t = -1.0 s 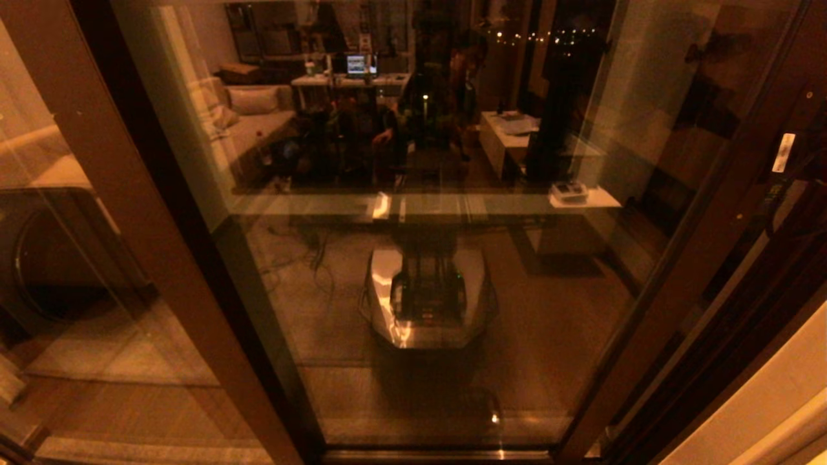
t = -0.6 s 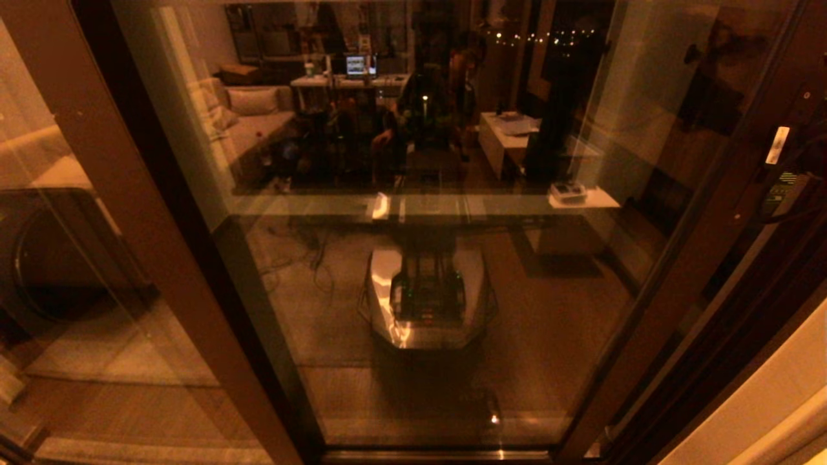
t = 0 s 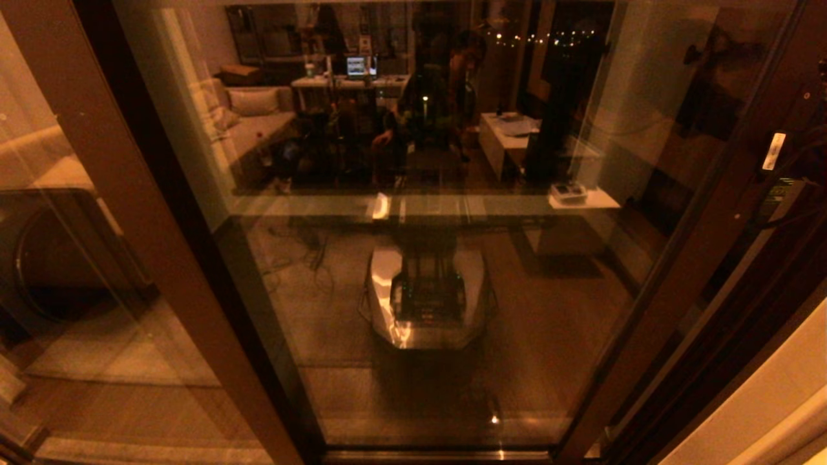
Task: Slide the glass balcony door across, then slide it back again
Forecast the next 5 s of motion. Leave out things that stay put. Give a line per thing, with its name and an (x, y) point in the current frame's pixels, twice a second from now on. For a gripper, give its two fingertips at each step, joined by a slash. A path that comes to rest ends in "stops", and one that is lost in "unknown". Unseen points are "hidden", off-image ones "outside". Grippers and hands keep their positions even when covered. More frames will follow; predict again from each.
dark-framed sliding glass door: (424, 212) (436, 212) (428, 212) (425, 212) (426, 213) (428, 214) (438, 214) (448, 214) (455, 213) stops
robot's right gripper: (759, 146)/(762, 146) (779, 141)/(782, 141) (763, 147)/(766, 148) (751, 156)/(754, 156) (752, 157)/(754, 157) (767, 152)/(770, 152) (784, 152)/(786, 152) (810, 150)/(813, 150) (814, 150)/(817, 150) (825, 149)/outside outside

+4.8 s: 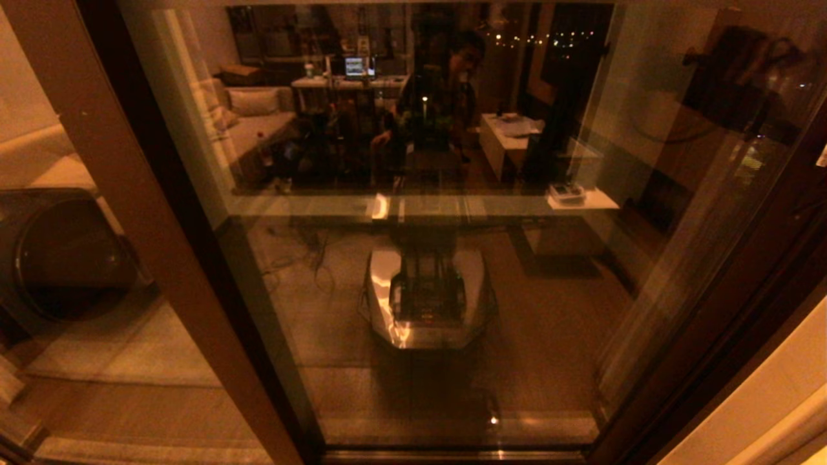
robot's right gripper: outside outside outside outside outside (809, 130)/(811, 130) outside outside stops

